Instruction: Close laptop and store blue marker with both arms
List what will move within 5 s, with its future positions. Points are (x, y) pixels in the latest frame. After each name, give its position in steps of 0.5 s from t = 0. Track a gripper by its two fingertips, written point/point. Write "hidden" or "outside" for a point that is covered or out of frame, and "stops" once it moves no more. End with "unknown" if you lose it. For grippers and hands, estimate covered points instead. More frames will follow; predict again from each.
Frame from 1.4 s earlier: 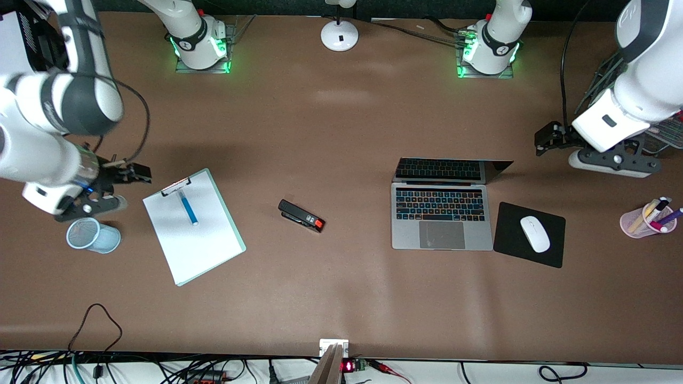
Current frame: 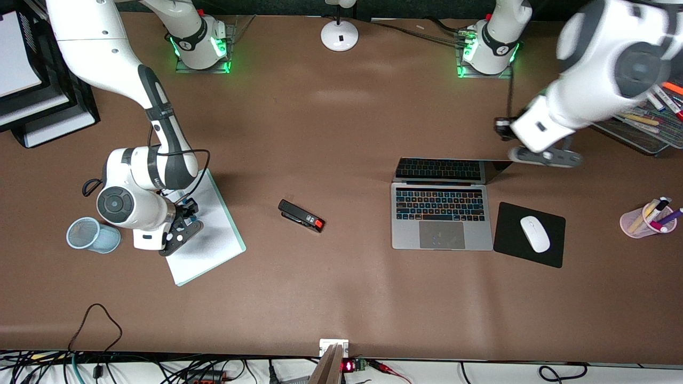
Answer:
blue marker: hidden (188, 207) (188, 207) (188, 207) hidden (102, 243) (88, 241) (74, 239) (73, 239) (79, 236) (90, 233)
robot's left gripper: (502, 137)/(503, 137) (471, 140)/(471, 140) (455, 150)/(455, 150) (450, 167)/(450, 167) (451, 195)/(451, 195) (450, 218)/(451, 218) (443, 232)/(444, 232) (443, 237)/(443, 237) (442, 239)/(442, 239) (461, 226)/(461, 226) (474, 191)/(488, 193)
robot's right gripper: (179, 226)/(191, 217) (183, 230)/(194, 222) (185, 229)/(194, 222) (187, 228)/(193, 223) (181, 233)/(186, 230) (139, 245)/(144, 240) (108, 239)/(112, 234) (71, 244)/(75, 237) (67, 245)/(71, 239) (73, 240)/(77, 234) (73, 240)/(83, 221)

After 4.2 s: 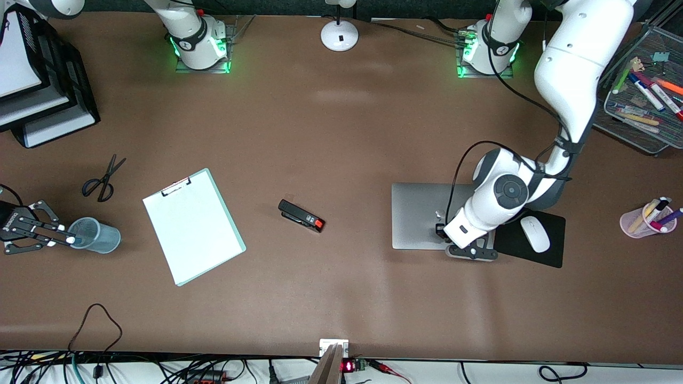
blue marker: (73, 239) (83, 235) (94, 235) stops
robot's left gripper: (445, 240)/(446, 240) (465, 212)/(466, 212) (476, 184)/(501, 186) (520, 161)/(562, 166) (549, 146)/(592, 148) stops
robot's right gripper: (71, 244)/(75, 238) (76, 237)/(79, 231) (70, 242)/(83, 215) (81, 239)/(93, 208) (75, 220)/(96, 197) (70, 172)/(100, 158) (51, 118)/(91, 113) (44, 103)/(85, 100) (20, 110)/(67, 108) (23, 122)/(69, 119) (33, 115)/(77, 112)

